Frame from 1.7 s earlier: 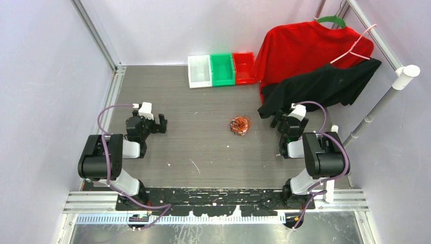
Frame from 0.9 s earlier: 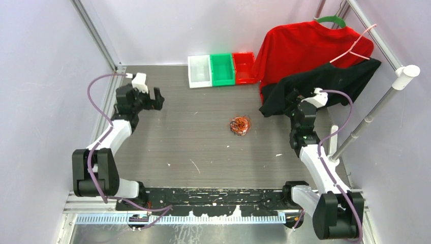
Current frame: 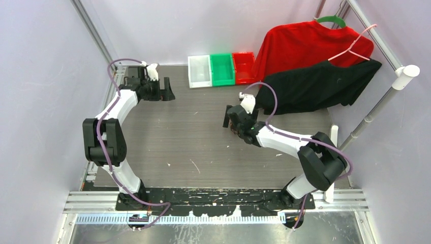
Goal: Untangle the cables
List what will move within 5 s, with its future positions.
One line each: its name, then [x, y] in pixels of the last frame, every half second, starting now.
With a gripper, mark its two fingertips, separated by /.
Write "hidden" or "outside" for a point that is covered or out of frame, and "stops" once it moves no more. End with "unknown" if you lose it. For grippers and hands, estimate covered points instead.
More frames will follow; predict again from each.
white, green and red bin row: [222, 69] [222, 69] [222, 69] [222, 70] [218, 79] [210, 98] [206, 112] stops
orange cable: [238, 126] [229, 135] [220, 144] [213, 152] [213, 151] [213, 150] [212, 150] [212, 150] [212, 150] [211, 151] [206, 155]
robot's left gripper: [159, 98]/[174, 97] [168, 84]/[183, 84] [180, 80]/[191, 78] [189, 77]/[195, 76] [186, 78]/[188, 78] [172, 104]/[174, 104] [167, 123]/[173, 123] [160, 117]/[176, 119] [161, 132]/[173, 139] stops
robot's right gripper: [228, 119]/[246, 122] [234, 121]/[247, 121] [216, 137]/[224, 137] [210, 146]/[221, 145] [217, 135]/[230, 135] [227, 132]/[241, 133] [220, 150]/[234, 149] [216, 157]/[218, 156] [226, 170]/[231, 169] [223, 148]/[233, 148] [211, 160]/[212, 160]

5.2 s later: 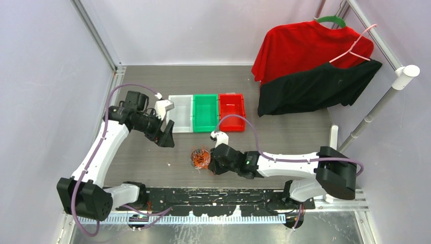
orange cable: [201, 159] [202, 160] [202, 160] [202, 160] [200, 160] [195, 162] [193, 156] [191, 161] stops
white cable: [201, 160] [202, 160] [203, 160] [203, 160] [200, 161] [193, 164] [189, 156] [189, 161] [189, 155] [192, 161] [191, 161]
black cable: [201, 157] [201, 158] [201, 158] [201, 158] [200, 158] [195, 157] [191, 150] [189, 154] [187, 149] stops
robot's left gripper: [164, 137]/[174, 145] [174, 147]/[181, 156] [175, 147]/[181, 155] [174, 146]/[180, 153] [172, 140]/[179, 148] [174, 140]/[180, 150] [180, 127]/[187, 137] [183, 128]/[187, 136] [187, 128]/[187, 129] [185, 125]/[185, 126] [186, 123]/[186, 123]
robot's right gripper: [210, 166]/[210, 166] [210, 163]/[222, 159] [214, 156]/[222, 155] [212, 155]/[214, 155] [210, 148]/[210, 148] [193, 139]/[193, 139] [184, 130]/[184, 130] [182, 131]/[182, 131] [176, 133]/[178, 133] [197, 129]/[202, 127] [181, 148]/[193, 142]

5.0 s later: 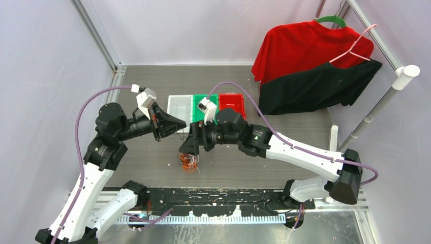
orange cable: [189, 162] [190, 168] [189, 164] [189, 161] [187, 165] [189, 159] [195, 169] [190, 166] [172, 142] [175, 152] [195, 167]
white cable: [191, 160] [191, 166] [191, 161] [191, 158] [190, 164] [192, 159] [197, 168] [194, 167] [176, 142] [177, 149] [200, 167]
black cable: [185, 148] [186, 152] [185, 149] [185, 148] [181, 144] [182, 128] [183, 123] [172, 105] [147, 77] [161, 101] [171, 107]
robot's left gripper: [186, 123]/[186, 123] [185, 125]/[185, 125] [184, 127]/[185, 127] [184, 124]/[184, 125] [184, 111]/[184, 112] [179, 93]/[179, 93] [171, 64]/[171, 65] [146, 23]/[146, 24] outside [149, 30]/[150, 31] [159, 39]/[159, 39]
robot's right gripper: [180, 148]/[192, 142] [186, 150]/[197, 143] [189, 137]/[200, 130] [173, 136]/[183, 131] [166, 144]/[176, 140] [174, 145]/[185, 142] [190, 155]/[202, 153] [195, 157]/[208, 155] [199, 157]/[213, 154] [187, 144]/[201, 133] [173, 148]/[185, 136]

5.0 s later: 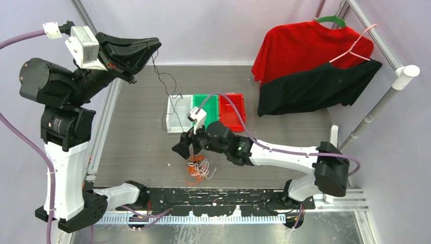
orange cable: [197, 168] [183, 162] [187, 161] [194, 162] stops
white cable: [202, 169] [190, 164] [194, 163] [200, 164] stops
black cable: [172, 108] [166, 104] [151, 100] [143, 97] [173, 105] [164, 123] [159, 116] [165, 113] [165, 112] [173, 102] [178, 107]
robot's left gripper: [159, 39]/[159, 40] [151, 34]/[151, 35] [122, 13]/[123, 13] [128, 15]/[129, 16] [165, 60]/[166, 61] [166, 68]/[167, 69] [163, 70]/[163, 71] [160, 69]/[160, 70] [160, 70]/[160, 70] [155, 87]/[156, 88] [167, 115]/[167, 115]
robot's right gripper: [173, 147]/[183, 137] [171, 146]/[176, 143] [188, 152]/[195, 149] [198, 149]/[211, 144] [188, 130]/[205, 118] [165, 124]/[181, 110] [164, 125]/[179, 114] [172, 124]/[187, 113] [158, 124]/[171, 112] [180, 88]/[180, 88] [182, 88]/[182, 89]

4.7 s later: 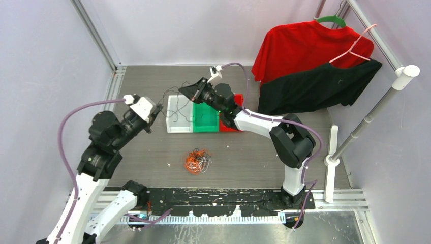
black cable: [175, 105] [180, 108] [182, 109] [180, 107] [175, 113] [167, 118] [172, 118] [177, 113] [185, 112] [185, 116] [181, 121]
robot's left gripper: [162, 104]/[163, 105] [170, 116]/[171, 116] [166, 111]/[178, 125] [159, 107]/[171, 122] [170, 93]/[182, 112] [173, 94]/[184, 113] [176, 107]/[179, 110] [177, 106]/[178, 106] [185, 102]/[186, 102] [182, 101]/[188, 104] [173, 97]/[188, 105]
robot's right gripper: [180, 89]/[180, 89] [187, 91]/[187, 91] [195, 93]/[196, 93] [195, 95]/[196, 95] [178, 102]/[179, 102] [170, 101]/[170, 101] [178, 97]/[178, 97] [183, 98]/[184, 98] [195, 98]/[195, 98] [197, 99]/[198, 99] [197, 101]/[200, 101]

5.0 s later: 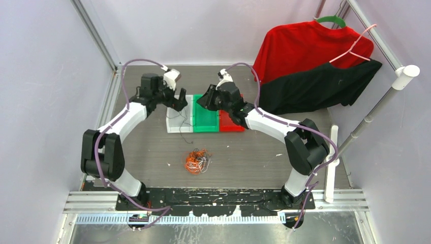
black cable: [181, 121] [176, 124] [176, 123] [177, 122] [178, 121] [180, 119] [180, 116] [182, 114] stops
robot's left gripper: [172, 95]/[187, 103] [176, 99]/[188, 105] [169, 92]/[183, 95] [145, 121]/[158, 119] [158, 133]/[167, 134] [166, 134]/[170, 135] [167, 127]/[170, 129] [172, 126]/[175, 130] [173, 121]/[175, 125] [175, 116]/[177, 118] [170, 112]/[172, 113]
robot's right gripper: [197, 101]/[200, 102] [187, 121]/[193, 120] [190, 117]/[197, 116] [180, 126]/[184, 124] [183, 117]/[184, 116] [181, 115]/[181, 115] [181, 111]/[182, 110] [179, 107]/[182, 106] [177, 95]/[184, 93] [186, 103]/[197, 100] [194, 113]/[201, 112]

